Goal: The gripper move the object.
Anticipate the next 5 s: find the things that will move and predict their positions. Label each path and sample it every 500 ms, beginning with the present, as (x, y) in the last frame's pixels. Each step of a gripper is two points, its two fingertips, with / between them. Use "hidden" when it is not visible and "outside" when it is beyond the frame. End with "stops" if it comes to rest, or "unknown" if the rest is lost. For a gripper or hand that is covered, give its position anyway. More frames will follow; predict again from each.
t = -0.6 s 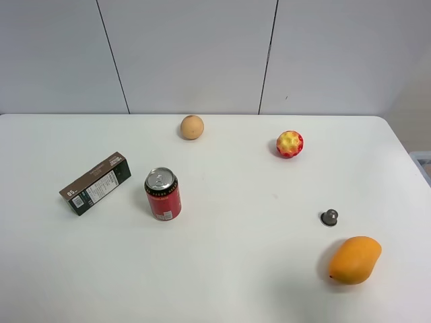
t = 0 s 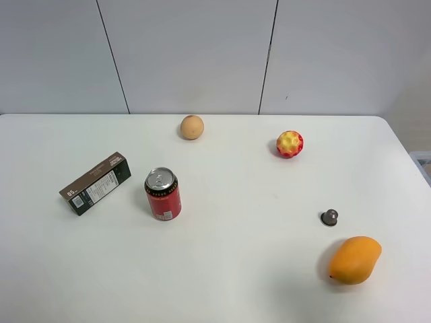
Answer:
black robot gripper: outside outside outside outside outside (144, 119)/(116, 114) (163, 161)/(139, 154) (174, 189)/(153, 180) (174, 199)/(153, 187) (175, 208)/(154, 193) (174, 208)/(153, 193)

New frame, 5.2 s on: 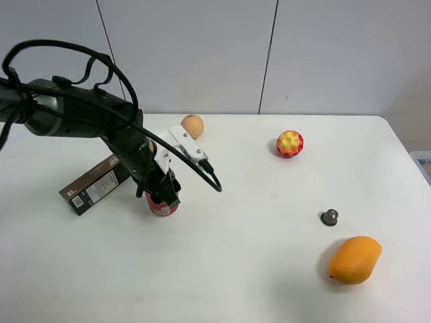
red drink can: (161, 189) (100, 136) (43, 96) (61, 140) (70, 149) stops
black robot gripper: (174, 205)/(152, 190) (116, 144)/(89, 137) (61, 98)/(30, 97) (77, 142)/(48, 141) (85, 151)/(58, 148) (96, 149)/(53, 144) (67, 114)/(27, 104) (34, 81)/(1, 66) outside outside outside

